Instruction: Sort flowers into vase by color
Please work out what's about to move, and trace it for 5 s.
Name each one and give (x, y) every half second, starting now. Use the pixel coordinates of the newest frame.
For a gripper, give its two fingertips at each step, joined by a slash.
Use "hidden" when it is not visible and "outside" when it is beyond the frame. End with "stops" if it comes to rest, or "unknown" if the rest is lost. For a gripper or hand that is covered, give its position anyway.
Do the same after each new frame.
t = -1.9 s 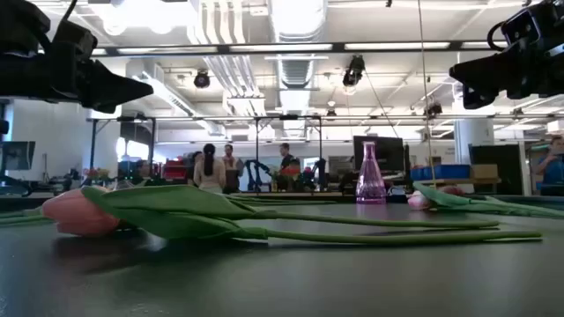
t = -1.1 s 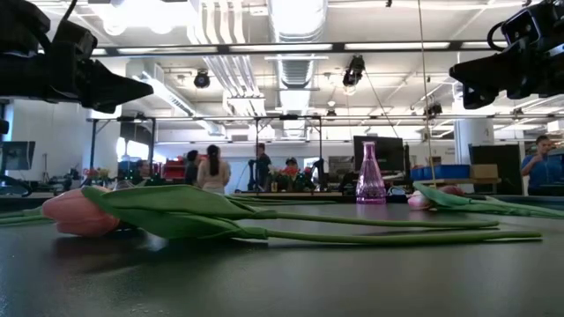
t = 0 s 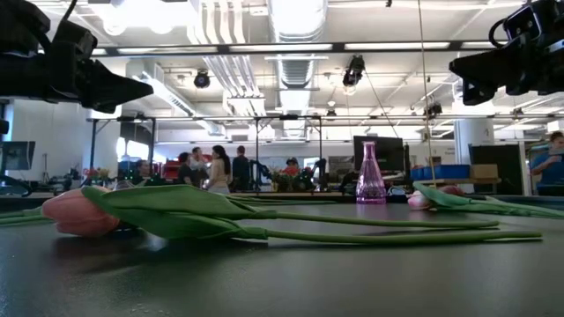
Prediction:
light pink tulip: (474, 203) (474, 203) (474, 203) (474, 203) (467, 195) (434, 152) (384, 113) (346, 82) (352, 84) (358, 85) (361, 91)
right gripper: (449, 66)/(453, 68) (434, 122)/(438, 122) (457, 180)/(452, 177) (447, 192)/(440, 188) (436, 202)/(432, 197) (403, 150)/(399, 146) (371, 107)/(368, 103) (348, 74)/(345, 70) (351, 74)/(347, 71) (353, 74)/(350, 72) (352, 77)/(349, 75)

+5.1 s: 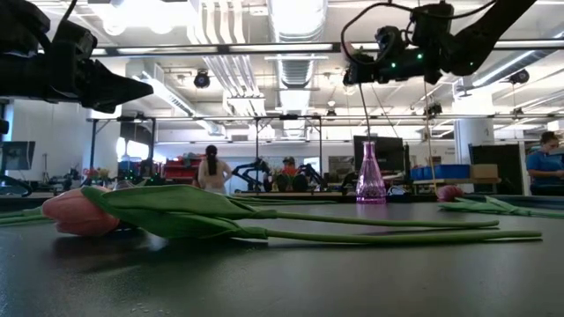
light pink tulip: (360, 95) (358, 115) (361, 134) (368, 136) stops
left gripper: (153, 90)/(150, 90) (153, 90)/(150, 90) (153, 90)/(150, 90) (153, 90)/(150, 90) (153, 89)/(150, 89) (153, 81)/(150, 81) (149, 63)/(146, 64) (158, 58)/(155, 59) (177, 74)/(173, 75) (130, 113)/(131, 112) (82, 155)/(89, 152)
right gripper: (349, 80)/(346, 78) (352, 100)/(349, 98) (360, 119)/(356, 116) (367, 118)/(355, 111) (371, 116)/(363, 111) (372, 107)/(369, 105) (376, 100)/(374, 98) (384, 90)/(382, 88) (386, 93)/(386, 90) (387, 107)/(389, 104) (388, 111)/(390, 108)

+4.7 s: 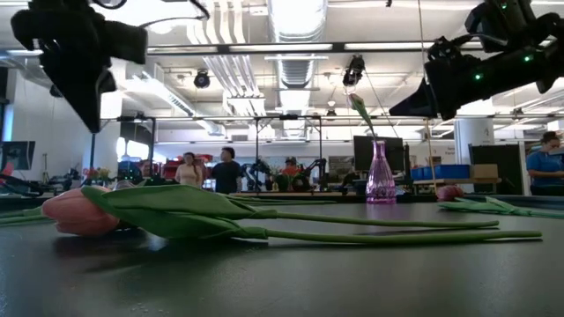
dark red tulip: (70, 210) (70, 210) (70, 210) (74, 205) (100, 162) (135, 53) hidden hidden hidden hidden hidden
left gripper: (94, 133)/(98, 131) (74, 170)/(83, 165) (57, 203)/(69, 197) (53, 215)/(63, 210) (81, 171)/(89, 166) outside outside outside outside outside outside

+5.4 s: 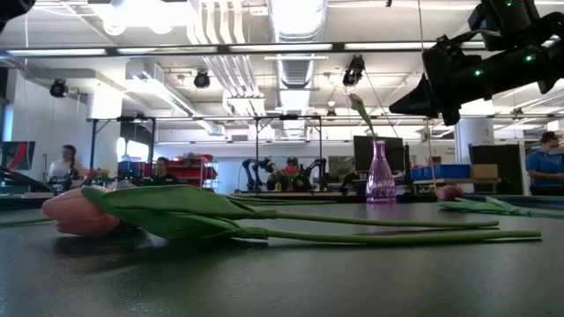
left gripper: outside outside outside outside outside outside outside outside outside (65, 47)/(58, 48) (30, 43)/(25, 44)

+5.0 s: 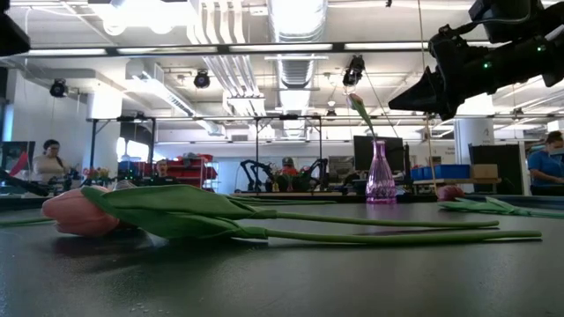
left gripper: (30, 43)/(25, 44) outside outside outside outside outside outside outside outside outside (111, 75)/(106, 76)

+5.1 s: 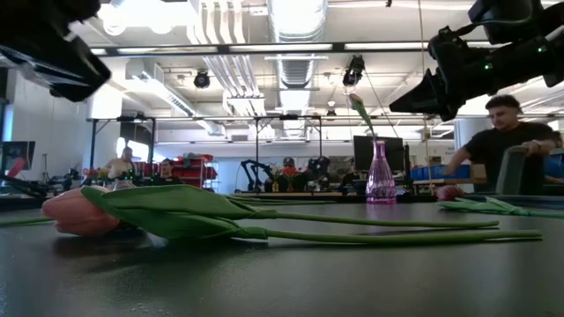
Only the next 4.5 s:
pink tulip: (234, 219) (234, 219) (234, 219) (234, 219) (228, 218) (203, 212) (178, 207) (195, 126) (239, 81) (248, 81)
dark red tulip: (247, 217) (247, 217) (247, 217) (247, 217) (244, 216) (228, 215) (213, 213) (218, 158) (249, 133) (259, 126)
left gripper: (111, 75)/(106, 76) (170, 76)/(166, 77) (175, 85)/(172, 85) (178, 77)/(175, 77) (178, 77)/(175, 77) (178, 76)/(175, 76) (178, 74)/(175, 74) (177, 68)/(173, 68) (176, 62)/(173, 62) (176, 61)/(173, 61)
right gripper: (389, 107)/(391, 106) (405, 134)/(405, 131) (441, 156)/(438, 152) (401, 160)/(394, 156) (343, 170)/(331, 163) (289, 190)/(285, 183) (235, 209)/(239, 203) (232, 142)/(239, 138) (276, 95)/(284, 95) (288, 94)/(295, 95)

